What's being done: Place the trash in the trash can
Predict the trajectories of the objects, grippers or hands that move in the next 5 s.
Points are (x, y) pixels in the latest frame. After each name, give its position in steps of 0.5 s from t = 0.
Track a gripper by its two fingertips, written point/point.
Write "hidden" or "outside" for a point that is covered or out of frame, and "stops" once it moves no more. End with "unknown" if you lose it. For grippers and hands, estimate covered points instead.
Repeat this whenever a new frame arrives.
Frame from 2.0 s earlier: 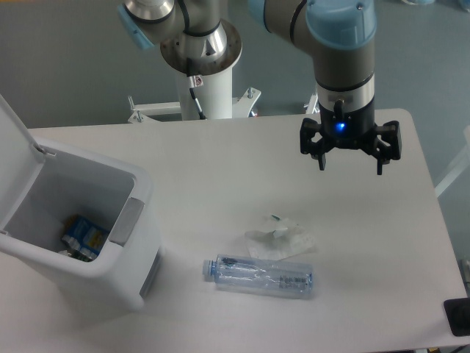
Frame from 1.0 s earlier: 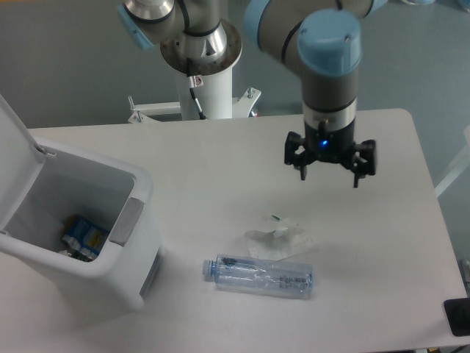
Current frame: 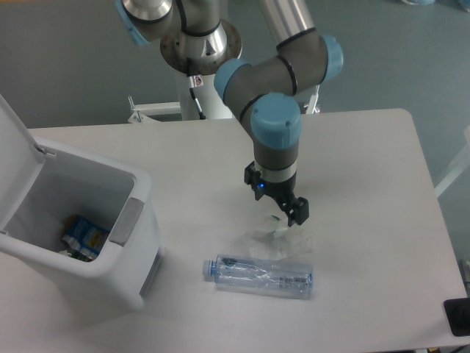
white plastic wrapper: (280, 240) (280, 240) (281, 240) (283, 232) (288, 230) (292, 229) (249, 225) (142, 202) (73, 190) (95, 227) (95, 227)
gripper: (294, 221)/(263, 197) (283, 235)/(254, 209) (269, 234)/(253, 219) (266, 227)/(266, 227) (272, 218)/(272, 218) (277, 214)/(277, 214) (245, 219)/(245, 219) (99, 187)/(99, 187) (45, 173)/(29, 168) (83, 176)/(17, 158) (265, 205)/(205, 207)

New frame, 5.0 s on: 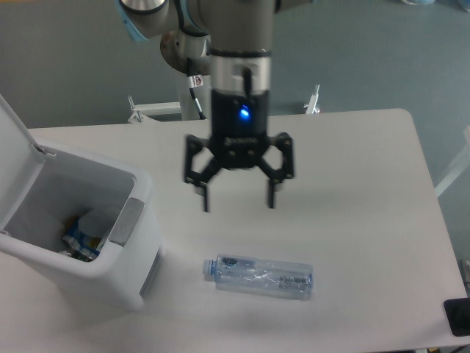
gripper: (265, 205)/(205, 207) (301, 222)/(250, 221) (300, 248)/(265, 224) (286, 275)/(263, 242) (268, 278)/(250, 243) (265, 282)/(248, 247) (263, 290)/(247, 255) (261, 287)/(247, 259) (260, 285)/(249, 263) (272, 294)/(252, 274) (279, 281)/(246, 271)

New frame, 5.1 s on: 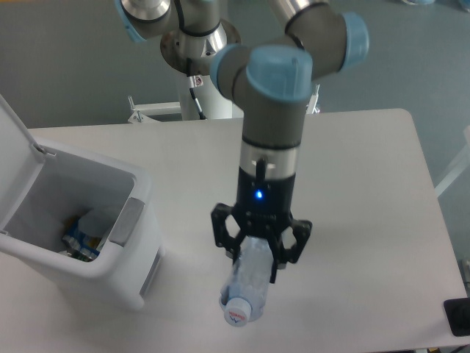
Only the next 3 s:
clear plastic bottle: (251, 274) (167, 233) (47, 200) (24, 196) (59, 227) (61, 235) (60, 237)
gripper: (272, 276)/(237, 268) (203, 238)/(160, 230) (60, 212)/(17, 195) (29, 212)/outside (60, 219)/outside (137, 224)/(73, 205) (273, 209)/(214, 203)

